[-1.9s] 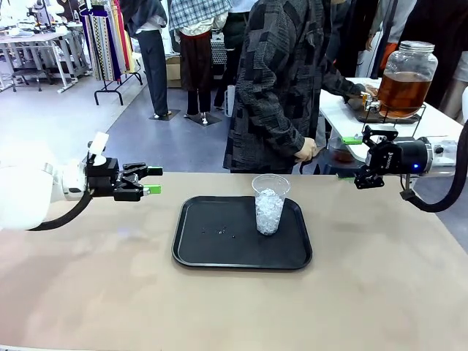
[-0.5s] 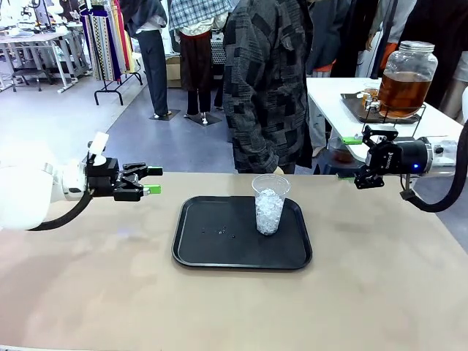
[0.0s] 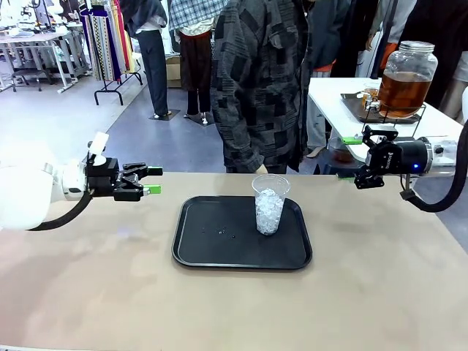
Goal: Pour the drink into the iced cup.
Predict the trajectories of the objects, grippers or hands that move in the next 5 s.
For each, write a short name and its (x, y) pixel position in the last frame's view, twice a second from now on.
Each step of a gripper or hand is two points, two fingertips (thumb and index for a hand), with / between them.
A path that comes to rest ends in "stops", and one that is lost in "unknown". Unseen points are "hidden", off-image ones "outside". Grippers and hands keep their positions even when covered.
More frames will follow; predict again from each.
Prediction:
hand on the left: (268, 175)/(264, 183) (237, 172)/(232, 179) (243, 160)/(246, 168) (258, 155)/(266, 173) (263, 157)/(270, 177) stops
robot's right gripper: (338, 176)/(343, 142) (338, 176)/(343, 142) (338, 176)/(343, 142) (338, 176)/(343, 142) (338, 176)/(343, 142) (338, 176)/(343, 142) (338, 171)/(344, 141) (335, 163)/(340, 149) (335, 164)/(340, 151) (324, 176)/(332, 183) (317, 178)/(319, 197)

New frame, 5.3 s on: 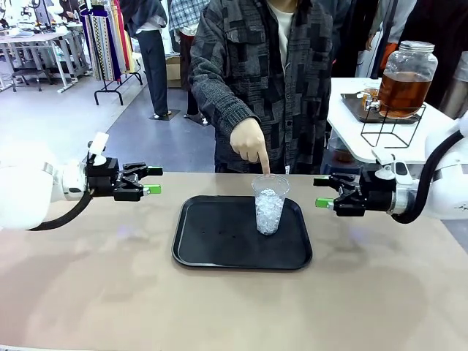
clear plastic cup with ice: (270, 204) (270, 204) (270, 204) (270, 204) (270, 204) (270, 204) (270, 204) (270, 201) (271, 192) (271, 183) (273, 163)
hand on the left: (260, 156)/(268, 176) (260, 157)/(267, 177) (260, 157)/(267, 177) (254, 154)/(260, 171) (227, 133)/(230, 142) (222, 148)/(219, 156) outside outside outside outside (223, 173)/(219, 181)
robot's right gripper: (314, 183)/(316, 202) (314, 183)/(316, 201) (298, 188)/(301, 207) (288, 189)/(291, 208) (278, 193)/(282, 212) (275, 193)/(278, 213) (265, 197)/(269, 217) (260, 198)/(264, 215) (258, 199)/(261, 214) (259, 185)/(262, 201) (261, 146)/(264, 162)

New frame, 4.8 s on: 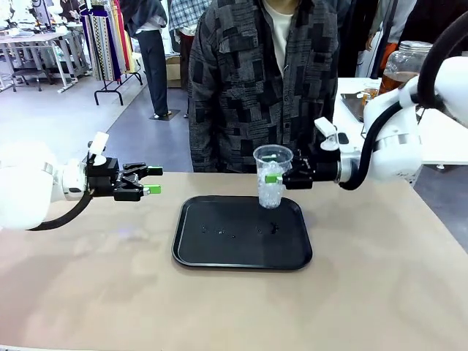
clear plastic cup with ice: (272, 175) (273, 152) (273, 151) (273, 151) (273, 151) (273, 151) (273, 151) (273, 154) (270, 152) (268, 151) (266, 151)
hand on the left: outside (226, 170)/(222, 179) (245, 153)/(238, 164) (276, 117)/(245, 135) (285, 117)/(256, 133) (288, 125)/(268, 138) (289, 128)/(270, 140) (289, 131)/(271, 143) (285, 130)/(267, 141) (282, 129)/(265, 139) (281, 129)/(264, 137)
robot's right gripper: (261, 160)/(264, 176) (262, 135)/(265, 150) (262, 137)/(265, 151) (262, 137)/(265, 152) (262, 137)/(265, 152) (262, 137)/(265, 151) (262, 137)/(265, 151) (264, 136)/(268, 153) (285, 142)/(288, 159) (315, 171)/(320, 189) (326, 182)/(332, 202)

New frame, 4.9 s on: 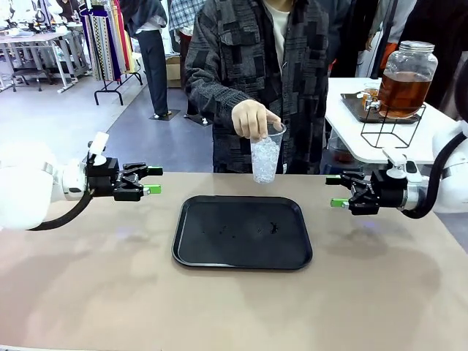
clear plastic cup with ice: (266, 151) (265, 151) (270, 146) (301, 132) (338, 125) (345, 126) (354, 124) (358, 122) stops
hand on the left: (281, 129)/(264, 137) (279, 128)/(266, 134) (285, 124)/(272, 129) (317, 113)/(306, 121) (359, 105)/(353, 111) (374, 97)/(376, 93) (376, 94)/(379, 89) (379, 92)/(384, 84) (381, 92)/(388, 84) (383, 93)/(390, 85) (384, 93)/(392, 87)
hand on the right: outside outside outside (311, 128)/(314, 147) (330, 118)/(342, 120) (341, 117)/(352, 116) (348, 116)/(360, 112) (352, 116)/(364, 111) stops

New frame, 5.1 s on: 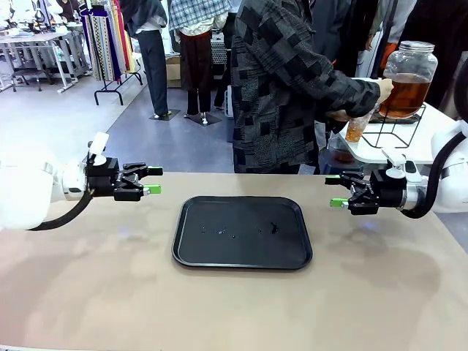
clear plastic cup with ice: (360, 121) (360, 121) (360, 121) (360, 121) (360, 121) (354, 121) (349, 111) (344, 94) (353, 96) (361, 99) (367, 101)
hand on the left: (385, 94)/(393, 87) (385, 94)/(393, 87) (385, 94)/(392, 87) (381, 94)/(388, 87) (373, 96)/(377, 89) (379, 91)/(383, 82) (364, 104)/(366, 101) (336, 129)/(333, 137) (326, 135)/(323, 144) (316, 142)/(312, 150) (312, 149)/(310, 155)
hand on the right: (353, 116)/(365, 110) (353, 116)/(365, 110) (353, 116)/(365, 110) (353, 116)/(365, 110) (352, 116)/(365, 110) (348, 114)/(360, 111) (347, 104)/(357, 102) (347, 88)/(354, 86) (355, 93)/(363, 87) (362, 97)/(372, 89) (364, 99)/(374, 91)

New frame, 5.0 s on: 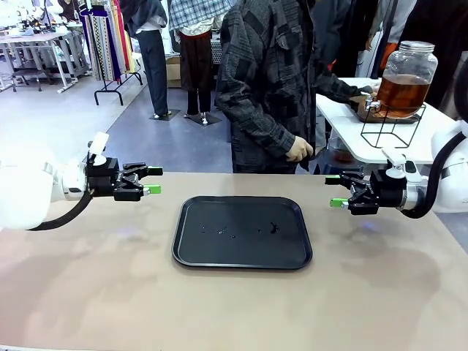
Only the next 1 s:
hand on the left: (312, 149)/(310, 155) (308, 156)/(309, 163) (303, 154)/(304, 162)

